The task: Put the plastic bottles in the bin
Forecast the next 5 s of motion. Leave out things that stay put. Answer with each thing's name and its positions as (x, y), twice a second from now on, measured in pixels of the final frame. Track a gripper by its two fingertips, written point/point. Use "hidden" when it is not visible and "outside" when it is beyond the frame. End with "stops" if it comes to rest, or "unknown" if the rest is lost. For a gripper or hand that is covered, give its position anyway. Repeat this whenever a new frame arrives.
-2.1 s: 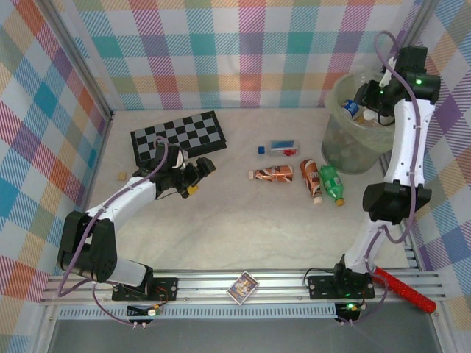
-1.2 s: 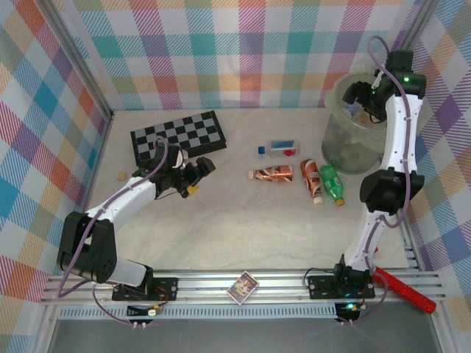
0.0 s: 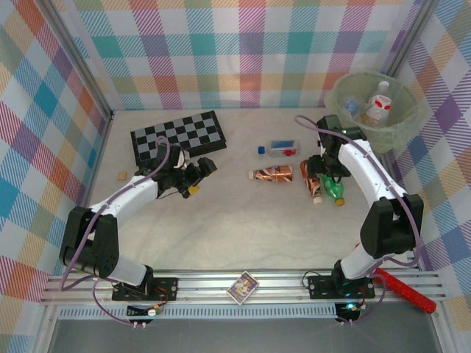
green bottle with yellow cap: (332, 183) (332, 183) (331, 180) (330, 174) (328, 167) (341, 145) (373, 103) (373, 94) (361, 100) stops
robot's right gripper: (315, 175)/(337, 174) (332, 176)/(347, 177) (328, 180)/(343, 182) (323, 182)/(339, 184) (325, 182)/(339, 184) (324, 137)/(338, 138) (370, 96)/(384, 99) (369, 88)/(383, 91) (356, 94)/(377, 99) (359, 84)/(382, 89) (333, 98)/(357, 101)

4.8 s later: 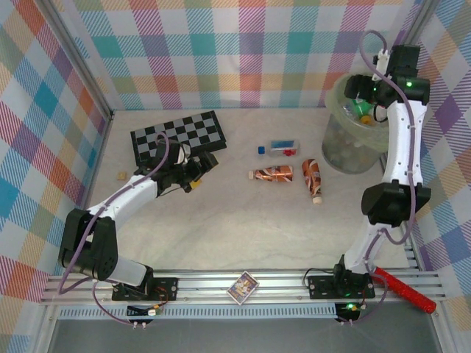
brown bottle with beige cap: (312, 179) (312, 179) (312, 179) (312, 179) (314, 173) (318, 138) (386, 96) (399, 97) (394, 100) (390, 103) (378, 105)
robot's right gripper: (350, 90)/(374, 94) (312, 129)/(335, 130) (304, 173)/(322, 174) (305, 177)/(320, 178) (308, 173)/(321, 174) (313, 134)/(325, 135) (378, 91)/(392, 94) (397, 91)/(410, 96) (391, 104)/(405, 110) (387, 100)/(398, 108) (370, 103)/(382, 112)

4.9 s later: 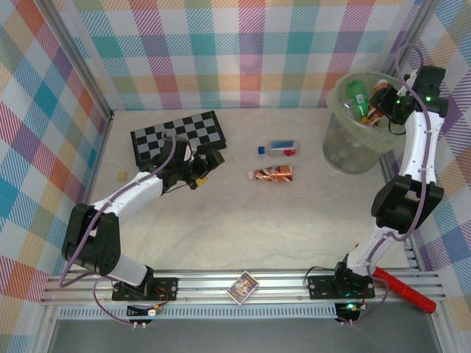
brown bottle with beige cap: (378, 103) (378, 113) (373, 112) (368, 112) (362, 113) (357, 113) stops
robot's right gripper: (372, 102)/(383, 110) (372, 102)/(390, 116) (368, 99)/(386, 113) (351, 99)/(369, 110) (354, 94)/(376, 104) (315, 94)/(343, 98) (273, 133)/(298, 140) (274, 134)/(292, 151) (272, 141)/(284, 160) (273, 143)/(282, 156) (272, 129)/(281, 140)

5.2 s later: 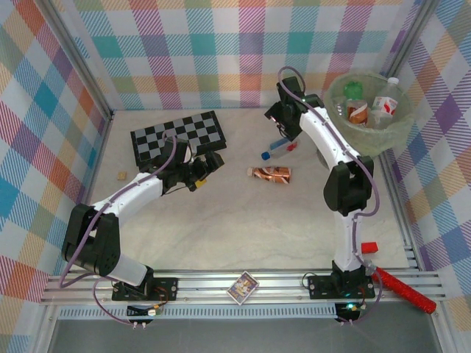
clear bottle with blue cap: (281, 148) (281, 148) (282, 143) (283, 118) (284, 92) hidden hidden hidden (369, 102) stops
robot's right gripper: (273, 118)/(288, 133) (272, 141)/(288, 154) (276, 144)/(285, 152) (276, 125)/(284, 131) (290, 76)/(302, 78) (353, 76)/(368, 75) (370, 68)/(388, 68) (361, 79)/(378, 78) (363, 96)/(380, 98) (366, 74)/(394, 79) (368, 72)/(388, 79)

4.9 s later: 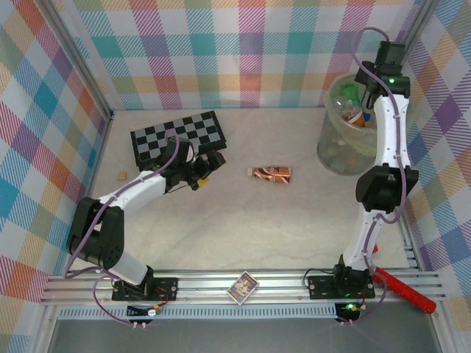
green bottle with yellow cap: (355, 102) (353, 102) (339, 104) (305, 106) (297, 106) (289, 107) (282, 107) stops
brown bottle with beige cap: (353, 117) (354, 117) (347, 118) (325, 120) (317, 121) (310, 121) (305, 122) stops
clear bottle with blue cap: (367, 102) (365, 103) (353, 106) (319, 107) (311, 107) (304, 107) (297, 107) hidden (297, 107) stops
clear bottle with blue label: (344, 107) (343, 107) (333, 109) (305, 113) (298, 113) (290, 114) (284, 115) stops
clear bottle with red and white label: hidden (391, 104) (387, 104) (353, 101) (340, 101) (328, 100) (318, 100) stops
translucent bin with green liner: (363, 122) (362, 122) (352, 123) (322, 124) (315, 124) (308, 123) (302, 123) stops
robot's left gripper: (209, 178)/(224, 164) (208, 179)/(224, 164) (208, 179)/(224, 164) (208, 179)/(224, 164) (208, 179)/(224, 165) (209, 178)/(224, 163) (214, 182)/(229, 166) (201, 179)/(214, 161) (174, 177)/(190, 158) stops
robot's right gripper: (368, 72)/(388, 79) (370, 81)/(384, 86) (355, 95)/(367, 99) (307, 94)/(319, 97) (291, 88)/(310, 90) (298, 75)/(321, 77) (290, 102)/(312, 100) (245, 168)/(260, 149) (249, 185)/(260, 166) (251, 190)/(258, 172) (252, 187)/(259, 173)

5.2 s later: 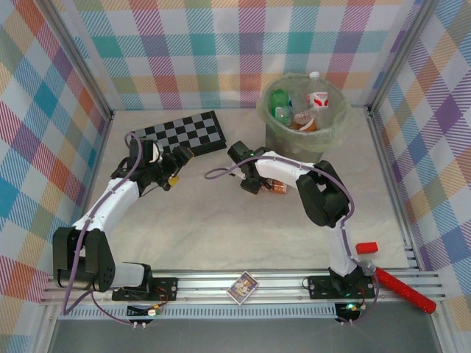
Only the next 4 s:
brown bottle with beige cap: (267, 184) (269, 183) (270, 182) (269, 181) (269, 153) (293, 98) (327, 92) (326, 106) (324, 109)
robot's right gripper: (253, 187)/(259, 176) (250, 179)/(257, 170) (250, 186)/(259, 172) (251, 182)/(256, 174) (238, 149)/(245, 142) (287, 56)/(298, 53) (327, 65)/(338, 66) (322, 86)/(333, 88) (317, 89)/(336, 93)

